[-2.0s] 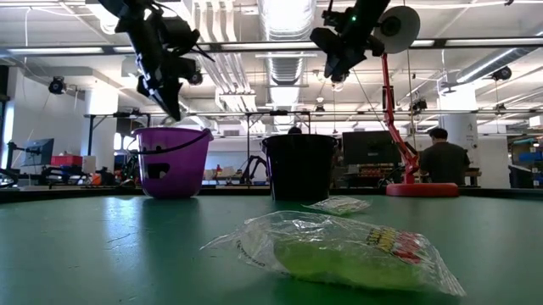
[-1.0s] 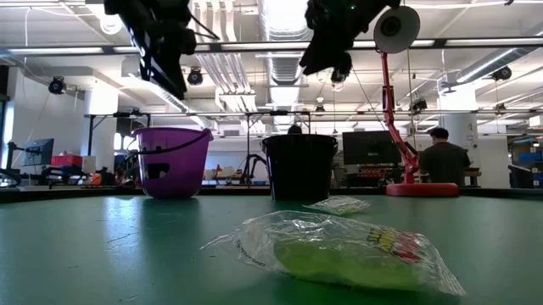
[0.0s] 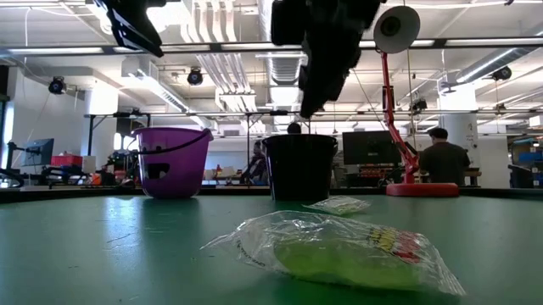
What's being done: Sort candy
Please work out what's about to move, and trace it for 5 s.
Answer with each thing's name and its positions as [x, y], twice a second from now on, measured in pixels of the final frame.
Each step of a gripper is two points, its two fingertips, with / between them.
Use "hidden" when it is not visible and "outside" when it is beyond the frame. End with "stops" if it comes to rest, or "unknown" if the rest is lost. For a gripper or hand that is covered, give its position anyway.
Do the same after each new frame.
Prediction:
wrapped green candy: [339, 205] [339, 205] [339, 205] [343, 208] [311, 171] [244, 89] [203, 37] [203, 37] [205, 40] [207, 45] [210, 52]
robot's left gripper: [161, 54]/[159, 44] [158, 55]/[156, 45] [156, 56]/[154, 46] [156, 56]/[154, 47] [155, 54]/[152, 44] [168, 35]/[163, 22] [183, 35]/[177, 22] [198, 40]/[192, 26] [209, 39]/[204, 29] [209, 40]/[208, 39] [209, 48]/[208, 47]
robot's right gripper: [305, 101]/[304, 110] [326, 171]/[324, 173] [337, 184]/[327, 184] [364, 217]/[352, 215] [347, 195]/[347, 195] [238, 90]/[239, 90] [205, 39]/[205, 39] [204, 42]/[205, 42] [205, 42]/[205, 42] [207, 44]/[207, 45] [210, 52]/[215, 56]

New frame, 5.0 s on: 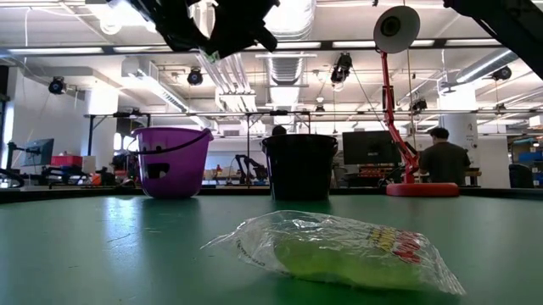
wrapped green candy: [210, 52] [173, 93] [168, 121] hidden hidden hidden hidden hidden hidden hidden hidden
green candy in printed clear wrapper: [339, 253] [339, 253] [339, 253] [339, 253] [339, 253] [339, 253] [339, 253] [339, 253] [339, 253] [340, 253] [330, 236]
robot's left gripper: [209, 48]/[208, 47] [169, 85]/[169, 85] [171, 114]/[171, 114] [176, 116]/[176, 115] [166, 80]/[166, 76] [156, 64]/[154, 58] [151, 70]/[149, 64] [155, 52]/[153, 42] [152, 47]/[151, 37] stops
robot's right gripper: [210, 52]/[215, 56] [218, 57]/[228, 64] [225, 62]/[233, 67] [241, 71]/[250, 76] [245, 61]/[254, 71] [247, 48]/[255, 63] [235, 28]/[246, 49] [340, 118]/[342, 128] [359, 132]/[353, 150] [291, 159]/[318, 184] [328, 254]/[347, 256]

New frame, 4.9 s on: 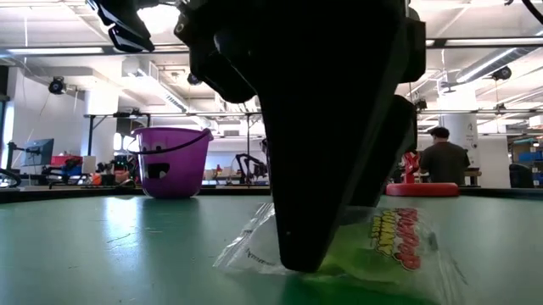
green candy in printed clear wrapper: [344, 251] [271, 179] [246, 128] [221, 77] [202, 38] [205, 44] [206, 47] [205, 52] [195, 87] [188, 108] hidden
robot's left gripper: [151, 47]/[148, 37] [149, 31]/[144, 21] [152, 12]/outside [173, 29]/[164, 7] [191, 46]/[183, 26] [199, 44]/[195, 34] [197, 39]/[197, 39] [199, 46]/[199, 46] [197, 80]/[197, 80] [173, 107]/[173, 107] [174, 106]/[175, 105]
robot's right gripper: [324, 254]/[347, 257] [268, 184]/[269, 185] [172, 58]/[173, 59] [185, 36]/[185, 36] [195, 38]/[195, 38] [198, 43]/[198, 43] [200, 46]/[201, 46] [202, 54]/[207, 57] [218, 53]/[226, 59] [254, 64]/[261, 69] [259, 67]/[266, 71]

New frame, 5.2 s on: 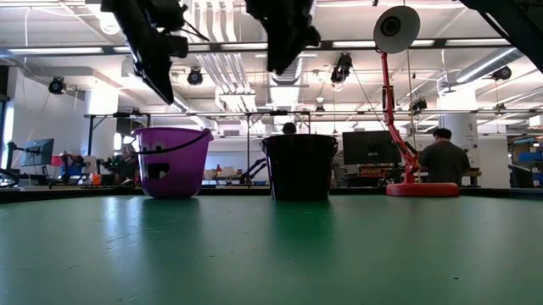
robot's left gripper: [171, 103]/[172, 101] [144, 32]/[145, 27] outside [83, 4]/outside [99, 29]/[95, 20] [105, 46]/[105, 38] [113, 92]/[115, 84] [127, 59]/[126, 51] [114, 20]/[113, 11] [117, 29]/[116, 20] [117, 33]/[116, 24]
robot's right gripper: [267, 70]/[274, 73] [313, 3]/[319, 7] outside outside outside outside/[454, 8] outside outside outside outside outside

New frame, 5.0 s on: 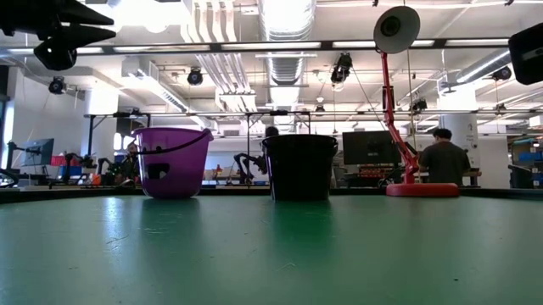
robot's left gripper: [117, 33]/[116, 24] [117, 38]/[116, 29] [118, 40]/[117, 31] [118, 41]/[117, 32] [119, 36]/[118, 26] [122, 40]/[123, 33] [145, 85]/[146, 80] [145, 101]/[147, 98] [146, 102]/[147, 99] [146, 102]/[147, 99] [145, 98]/[146, 95]

